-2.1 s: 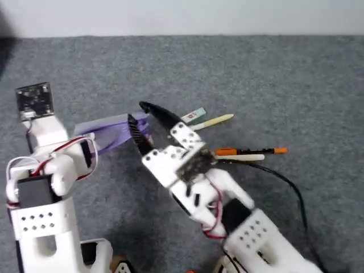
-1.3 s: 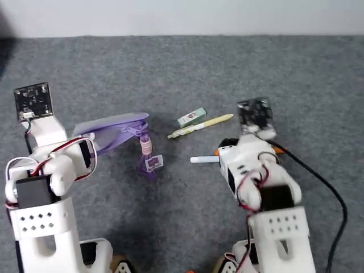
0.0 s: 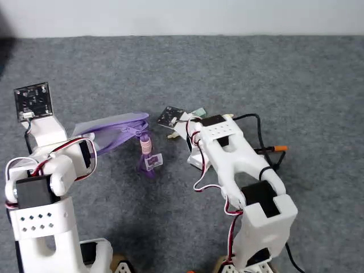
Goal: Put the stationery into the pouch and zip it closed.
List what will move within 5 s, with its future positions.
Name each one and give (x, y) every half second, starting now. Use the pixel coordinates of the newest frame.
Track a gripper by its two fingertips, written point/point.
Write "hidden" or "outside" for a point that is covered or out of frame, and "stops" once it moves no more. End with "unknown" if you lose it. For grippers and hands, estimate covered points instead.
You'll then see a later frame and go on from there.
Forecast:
purple mesh zipper pouch: (111, 134) (111, 134) (117, 135) (126, 137) stops
white pen: hidden (219, 170) hidden (175, 144) (152, 132) (129, 120) hidden hidden hidden hidden hidden
left gripper: (81, 142)/(85, 143) (81, 142)/(85, 143) (84, 143)/(89, 144) (91, 143)/(95, 145) (94, 142)/(98, 143) (96, 141)/(101, 142) (95, 141)/(100, 142) (93, 141)/(98, 142) stops
right gripper: (209, 165)/(223, 148) (209, 163)/(215, 157) (192, 150)/(200, 144) (161, 133)/(173, 126) (137, 121)/(150, 113) (114, 109)/(127, 99) (146, 115)/(158, 105) (193, 125)/(202, 117) (222, 135)/(231, 126) (225, 147)/(237, 134) (228, 158)/(243, 141)

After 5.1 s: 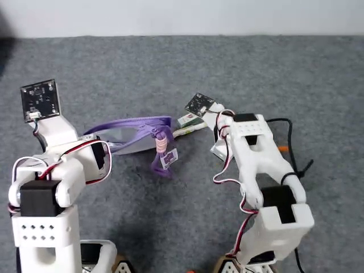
orange and black pen: (253, 150) (250, 158) (247, 166) (245, 164) (243, 166) (235, 168) (216, 160) (186, 144) (145, 121) (123, 116) (119, 124)
right gripper: (229, 160)/(245, 142) (231, 161)/(241, 150) (233, 163)/(241, 154) (227, 161)/(241, 146) (226, 160)/(238, 148) (218, 155)/(227, 148) (192, 142)/(204, 135) (160, 125)/(174, 115) (119, 107)/(133, 92) (98, 102)/(111, 88) (104, 104)/(118, 91)

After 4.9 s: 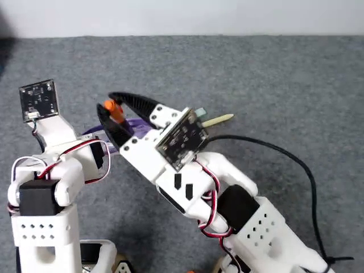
orange and black pen: (120, 118) (113, 147) (113, 147) (113, 147) (113, 147) (113, 147) (108, 145) (107, 145) (107, 145) (107, 145) (117, 147)
yellow pen: (201, 126) (201, 126) (201, 126) (201, 126) (201, 126) (201, 126) (200, 123) (202, 132) (205, 133) (221, 125) (218, 123)
mint green eraser: (192, 117) hidden (192, 117) (192, 117) (192, 117) hidden hidden hidden hidden hidden (218, 100)
left gripper: (91, 142)/(96, 143) (90, 142)/(94, 143) (90, 142)/(94, 143) (90, 142)/(94, 143) (90, 142)/(94, 143) (90, 142)/(94, 143) (84, 141)/(89, 142) (82, 140)/(87, 142) (82, 140)/(87, 142) (82, 140)/(87, 142) (94, 142)/(99, 143)
right gripper: (98, 105)/(110, 94) (126, 101)/(150, 77) (211, 85)/(218, 78) (216, 125)/(230, 110) (208, 134)/(219, 111) (201, 136)/(206, 110) (197, 130)/(200, 109) (197, 134)/(200, 116) (191, 130)/(199, 115) (203, 118)/(217, 104) (202, 109)/(227, 94)

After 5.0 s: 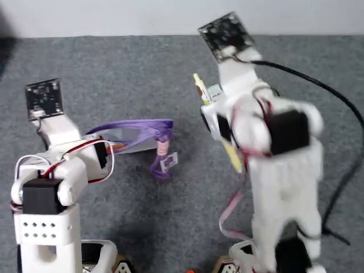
purple mesh zipper pouch: (130, 136) (136, 137) (136, 137) (136, 137) (136, 137) (136, 137) (136, 137) (135, 135) (135, 135) (137, 138) (137, 139)
yellow pen: (218, 123) (182, 105) (134, 81) (153, 109) (197, 159) (196, 166) (149, 117) (122, 107) (119, 125) (129, 135) (130, 145)
mint green eraser: (218, 100) (198, 86) (147, 61) (166, 88) (210, 142) (207, 150) (159, 102) (129, 95) (128, 117) (142, 128) (142, 139)
left gripper: (94, 142)/(99, 143) (102, 140)/(106, 142) stops
right gripper: (202, 109)/(227, 94) (173, 93)/(208, 84) (123, 68)/(158, 57) (143, 97)/(176, 85) (188, 150)/(220, 137) (186, 159)/(217, 144) (138, 111)/(169, 95) (110, 104)/(137, 88) (110, 125)/(132, 108) (121, 135)/(144, 119) (123, 147)/(143, 128)

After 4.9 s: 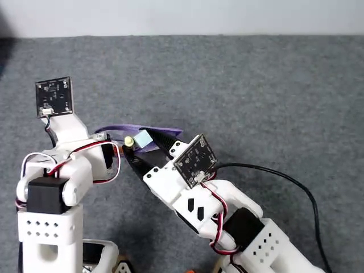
mint green eraser: (143, 139) (137, 135) (140, 146) (140, 143) hidden (142, 134) (143, 135) (143, 135) (143, 135) (143, 135) (145, 138)
left gripper: (102, 140)/(107, 142) (102, 140)/(107, 142) (105, 141)/(109, 142) (103, 140)/(107, 142) (105, 140)/(109, 142) (103, 140)/(108, 142) (103, 140)/(107, 142) (103, 140)/(107, 142) (103, 140)/(107, 142) (103, 140)/(107, 142) (96, 140)/(118, 137)
right gripper: (123, 147)/(144, 129) (119, 146)/(141, 127) (122, 149)/(140, 130) (122, 146)/(141, 127) (118, 140)/(142, 122) (143, 132)/(169, 108) (176, 139)/(203, 118) (165, 147)/(186, 133) (161, 149)/(178, 140) (167, 143)/(182, 134) (169, 145)/(183, 139)

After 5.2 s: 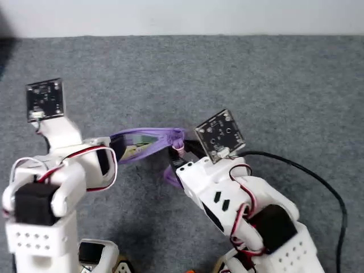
purple mesh zipper pouch: (142, 144) (140, 146) (141, 139) (161, 143) (210, 141) (227, 155) (225, 149) (220, 145) (219, 145) (220, 137) (221, 128)
orange and black pen: hidden hidden hidden (125, 143) hidden (231, 138) (221, 137) (216, 134) (215, 134) hidden hidden
yellow pen: (134, 151) (132, 152) hidden hidden hidden (226, 147) (220, 148) (216, 145) (215, 144) (217, 138) (219, 130)
left gripper: (94, 140)/(123, 135) (77, 131)/(127, 130) (112, 163)/(139, 166) (127, 142)/(152, 146) (170, 121)/(196, 131) (179, 136)/(213, 155) (193, 149)/(226, 176) (193, 148)/(226, 180) (205, 154)/(234, 185) (208, 149)/(229, 172) (208, 140)/(220, 155)
right gripper: (170, 146)/(184, 141) (168, 138)/(182, 131) (169, 137)/(182, 128) (187, 163)/(200, 154) (209, 182)/(222, 174) (236, 164)/(250, 159) (236, 155)/(251, 150) (235, 147)/(250, 142) (235, 146)/(250, 142) (235, 144)/(250, 139) (234, 142)/(249, 136)

